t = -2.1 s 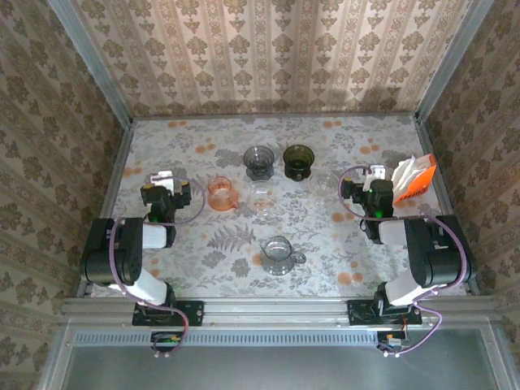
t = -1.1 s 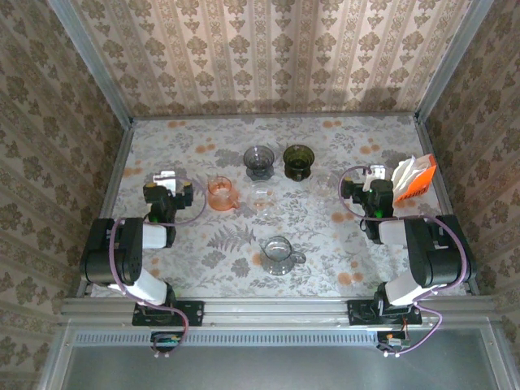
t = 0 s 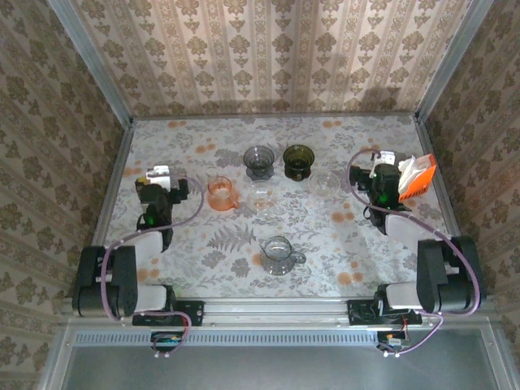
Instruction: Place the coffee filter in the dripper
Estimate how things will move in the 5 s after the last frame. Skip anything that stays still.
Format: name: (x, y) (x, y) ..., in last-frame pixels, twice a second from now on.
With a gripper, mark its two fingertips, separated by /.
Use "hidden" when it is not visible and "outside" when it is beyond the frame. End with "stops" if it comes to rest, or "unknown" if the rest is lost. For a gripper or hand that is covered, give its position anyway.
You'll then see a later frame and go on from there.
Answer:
robot's left gripper: (148, 177)/(178, 176) (126, 160)/(153, 146) (129, 161)/(145, 144) (133, 159)/(144, 142) (147, 160)/(158, 145) (163, 160)/(178, 148) stops
robot's right gripper: (356, 166)/(385, 170) (376, 155)/(399, 174) (332, 179)/(358, 191) (322, 200)/(342, 206) (312, 199)/(332, 204) (312, 186)/(334, 194) (314, 183)/(336, 193) (334, 169)/(355, 180) (304, 175)/(325, 184) (294, 183)/(314, 191) (324, 171)/(343, 182)

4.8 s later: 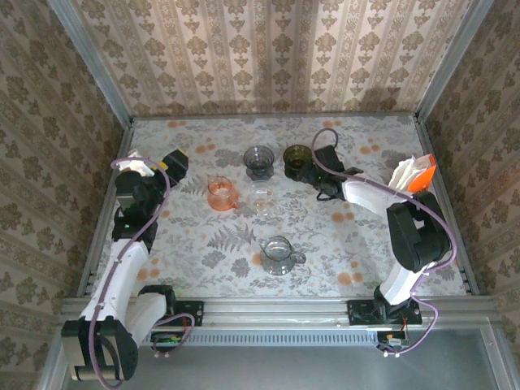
clear glass dripper: hidden (324, 185) (324, 185) (324, 185) (315, 194) (300, 209) (284, 224) (279, 236) stops
robot's left gripper: (164, 162)/(181, 151) (164, 163)/(181, 152) (165, 163)/(182, 152) (165, 164)/(182, 153) (166, 164)/(182, 153) (179, 171)/(196, 161) (183, 177)/(200, 168) stops
robot's right gripper: (307, 175)/(326, 185) (335, 166)/(354, 179) (320, 176)/(338, 183) (327, 177)/(340, 182) (334, 178)/(337, 178) (328, 195)/(331, 196) (294, 244)/(297, 242) (293, 255)/(295, 253) (290, 257)/(292, 255) (283, 262)/(300, 246) (302, 222)/(324, 214)

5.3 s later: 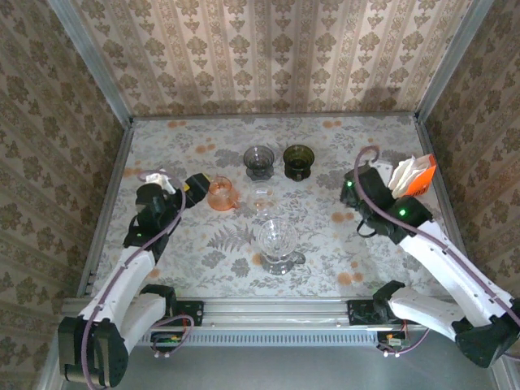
orange coffee filter pack: (413, 178) (413, 178) (413, 178) (411, 179) (411, 179) (411, 179) (409, 178) (403, 174) (395, 165) (360, 159) (348, 167)
robot's left gripper: (189, 186)/(205, 176) (195, 188)/(210, 179) (198, 189)/(212, 180) stops
robot's right gripper: (351, 187)/(373, 193) (406, 181)/(421, 196) (432, 169)/(445, 187) (433, 163)/(444, 179) (435, 164)/(444, 177) (432, 167)/(437, 174) (430, 165)/(433, 169) (420, 160)/(422, 162) (416, 156)/(417, 157) (380, 145)/(380, 145) (361, 149)/(362, 149)

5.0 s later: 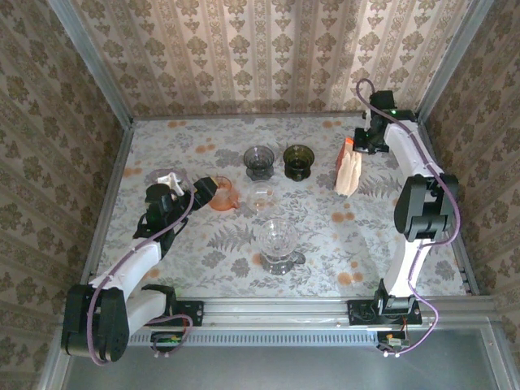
robot's right gripper: (361, 149)/(362, 149) (357, 151)/(357, 151) (353, 151)/(358, 151) (354, 148)/(364, 148) (352, 143)/(364, 144) (327, 178)/(338, 177) (328, 183)/(337, 184) (330, 180)/(336, 180) (332, 180)/(333, 180) (327, 179)/(334, 179) (328, 177)/(334, 177)

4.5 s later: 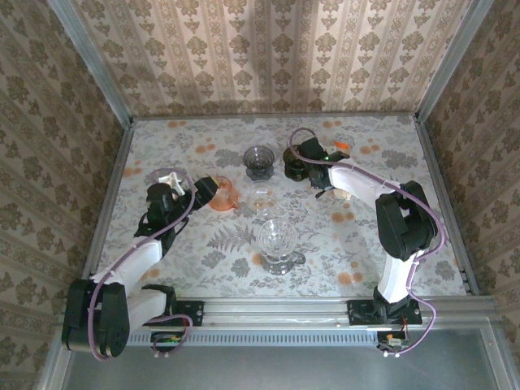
white paper coffee filter: (323, 179) (323, 179) (323, 179) (320, 182) (317, 187) (313, 191) (294, 220) (288, 234) (282, 233) (281, 234) (279, 235)
robot's left gripper: (202, 191)/(215, 181) (202, 191)/(215, 181) (202, 191)/(215, 181) (202, 191)/(215, 181) (202, 192)/(215, 181) (206, 185)/(221, 176) (209, 190)/(225, 182) (206, 189)/(223, 183) (207, 189)/(223, 183) (211, 190)/(225, 185) (231, 205)/(239, 202)
robot's right gripper: (327, 179)/(334, 179) (328, 177)/(334, 177) (332, 177)/(333, 177) (334, 171)/(335, 171) (336, 163)/(337, 163) (320, 187)/(321, 187) (295, 224)/(295, 223) (283, 233)/(283, 233) (275, 240)/(275, 239) (273, 244)/(274, 244) (265, 244)/(277, 237)

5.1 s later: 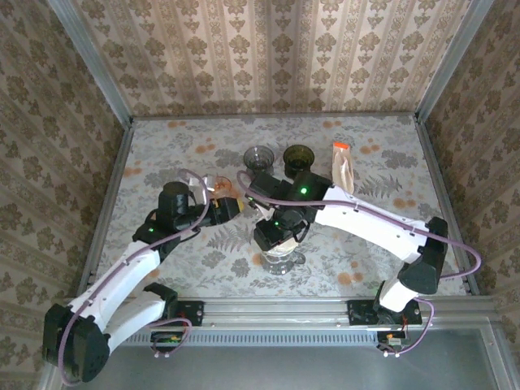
robot's left gripper: (234, 207)/(242, 205) (246, 203)/(256, 203) (258, 211)/(270, 217) (252, 222)/(262, 226) (251, 225)/(261, 230) (251, 227)/(261, 231) (252, 221)/(262, 225) (254, 228)/(261, 230) stops
robot's right gripper: (264, 244)/(278, 236) (269, 242)/(284, 233) (290, 229)/(309, 221) (289, 228)/(308, 220) (288, 229)/(302, 223) (290, 233)/(302, 228) (289, 234)/(302, 228) (286, 236)/(303, 228) (279, 237)/(296, 229) stops

